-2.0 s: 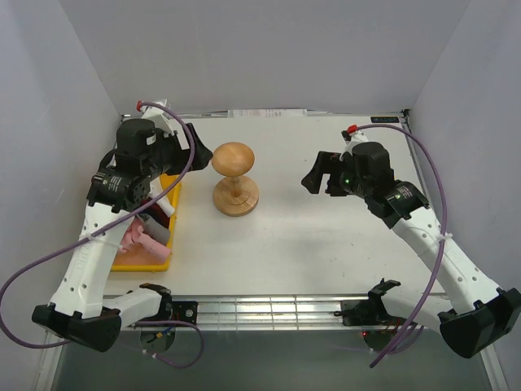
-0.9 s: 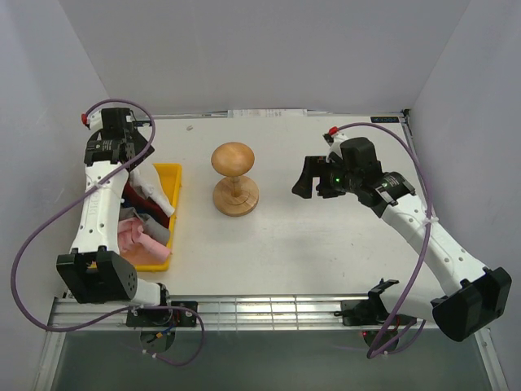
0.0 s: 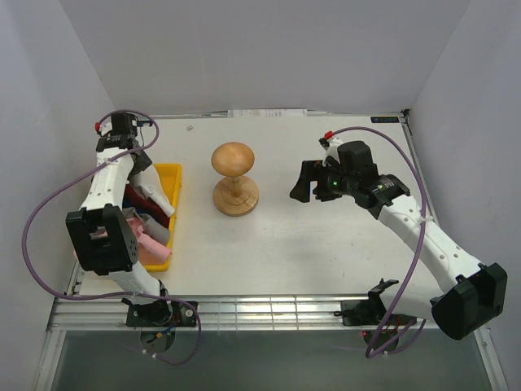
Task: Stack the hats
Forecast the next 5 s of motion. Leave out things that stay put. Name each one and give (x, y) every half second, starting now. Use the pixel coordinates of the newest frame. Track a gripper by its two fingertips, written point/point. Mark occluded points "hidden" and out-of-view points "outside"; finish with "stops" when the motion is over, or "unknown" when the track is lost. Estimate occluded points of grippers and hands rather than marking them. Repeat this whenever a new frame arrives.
white bucket hat: (147, 185) (147, 184) (150, 164) (157, 144) (180, 132) (206, 129) (232, 143) (234, 158) (239, 166) (239, 170) (236, 176)
robot's left gripper: (127, 178)/(140, 169) (135, 172)/(135, 172) (138, 156)/(138, 156) (141, 127)/(141, 127) (161, 105)/(161, 105) (190, 113)/(190, 113) (216, 126)/(216, 126) (224, 138)/(224, 138) (233, 146)/(233, 146) (230, 149)/(238, 146) (225, 146)/(240, 142)
robot's right gripper: (291, 194)/(312, 191) (290, 194)/(311, 192) (290, 194)/(311, 192) (286, 188)/(307, 186) (285, 184)/(305, 182) (284, 183)/(305, 182) (285, 182)/(305, 181) (285, 183)/(305, 182) (285, 183)/(305, 182) (284, 184)/(304, 184) (281, 186)/(301, 186)

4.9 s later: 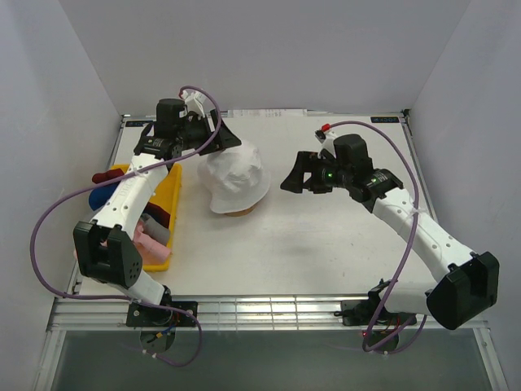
dark red bucket hat: (133, 197) (133, 197) (133, 197) (133, 197) (133, 197) (133, 197) (135, 198) (141, 175) (154, 146) (176, 127) (195, 126)
robot's left gripper: (226, 146)/(241, 142) (217, 148)/(233, 143) (211, 150)/(230, 144) (173, 154)/(194, 142) (112, 198)/(128, 180) (118, 195)/(131, 181) (128, 191)/(133, 186) (132, 166)/(132, 166) (137, 121)/(137, 121) (160, 102)/(160, 102) (179, 105)/(179, 105)
robot's right gripper: (281, 185)/(301, 185) (280, 187)/(300, 187) (280, 187)/(300, 187) (284, 188)/(304, 185) (284, 190)/(303, 186) (284, 192)/(303, 187) (283, 192)/(302, 188) (282, 190)/(300, 186) (276, 181)/(293, 178) (259, 147)/(271, 148) (239, 124)/(245, 128)

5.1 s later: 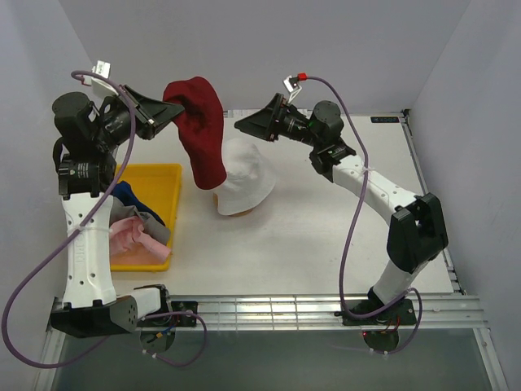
dark red bucket hat: (199, 129) (203, 132) (205, 138) (207, 144) (208, 144) (209, 145) (211, 149) (213, 152) (209, 143) (212, 144) (223, 150)
robot's left gripper: (182, 106)/(182, 106) (187, 107)/(187, 107) (193, 118)/(193, 118) (194, 117)/(194, 117) (195, 118)/(195, 118) (196, 118)/(196, 118) (196, 123)/(196, 123) (198, 127)/(198, 127) (193, 116)/(193, 116) (196, 119)/(196, 119) (212, 130)/(212, 130)
robot's right gripper: (234, 123)/(239, 127) (224, 125)/(228, 130) (223, 132)/(227, 137) (222, 135)/(227, 141) (222, 135)/(225, 142) (224, 136)/(224, 143) (231, 140)/(232, 141) (233, 142)/(233, 142) (231, 134)/(231, 134) (235, 136)/(235, 136) (244, 142)/(244, 142)

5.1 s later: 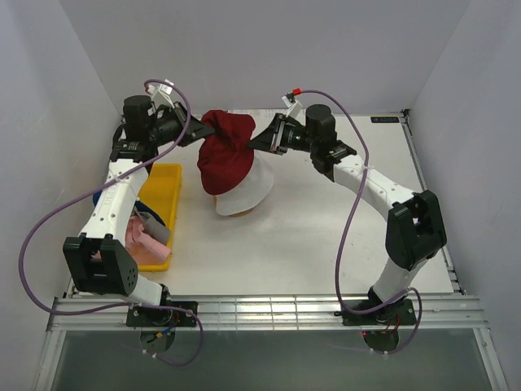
dark red bucket hat: (225, 152) (232, 158) (235, 164) (236, 167) (235, 169) stops
robot's left gripper: (213, 129)/(213, 129) (210, 138)/(216, 133) (203, 140)/(214, 133) (196, 155)/(207, 145) (193, 145)/(206, 135) (185, 150)/(194, 140) (197, 176)/(205, 165) (202, 183)/(207, 172) (205, 180)/(208, 171) stops
robot's right gripper: (248, 144)/(248, 144) (258, 155)/(258, 155) (264, 159)/(264, 159) (264, 162)/(264, 162) (266, 167)/(266, 167) (268, 171)/(268, 171) stops

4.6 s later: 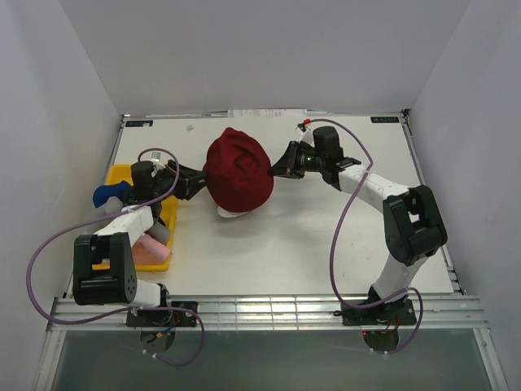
robot's left gripper: (206, 182)/(208, 174) (206, 181)/(208, 173) (208, 179)/(208, 178) (208, 180)/(208, 180) (207, 185)/(207, 185) (204, 189)/(204, 189) (204, 193)/(204, 193) (204, 193)/(204, 193) (198, 193)/(201, 187) (190, 183)/(197, 175) (147, 178)/(158, 166)
robot's right gripper: (268, 172)/(268, 172) (269, 172)/(269, 172) (269, 172)/(269, 172) (272, 175)/(272, 175) (275, 179)/(275, 179) (274, 177)/(274, 177) (270, 172)/(270, 172) (270, 173)/(270, 173) (272, 177)/(272, 178) (270, 172)/(283, 175) (280, 172)/(295, 173)

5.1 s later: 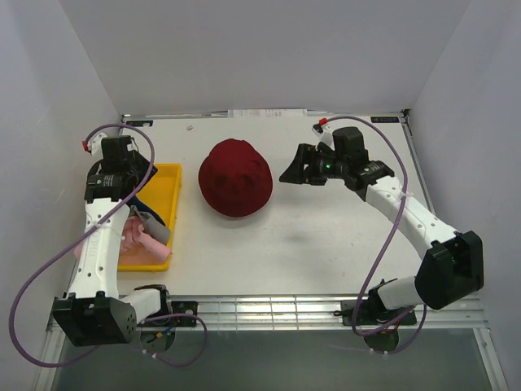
blue bucket hat: (125, 202) (125, 202) (125, 202) (138, 182) (146, 161) (170, 127) (203, 112) (220, 110) (231, 111) (232, 117) (225, 119)
robot's left gripper: (138, 182)/(150, 170) (129, 195)/(142, 184) (129, 204)/(140, 194) (139, 191)/(139, 191) (135, 145)/(135, 145) (157, 98)/(157, 98) (191, 80)/(191, 80) (216, 77)/(216, 77) (221, 78)/(221, 78) (223, 84)/(223, 84) (219, 86)/(219, 86)
robot's right gripper: (280, 178)/(294, 180) (280, 187)/(293, 187) (279, 190)/(292, 190) (284, 190)/(290, 190) (281, 170)/(287, 170) (267, 145)/(276, 145) (256, 117)/(262, 122) (258, 100)/(257, 108) (254, 101)/(252, 108) (246, 98)/(245, 105) (246, 101)/(245, 103)

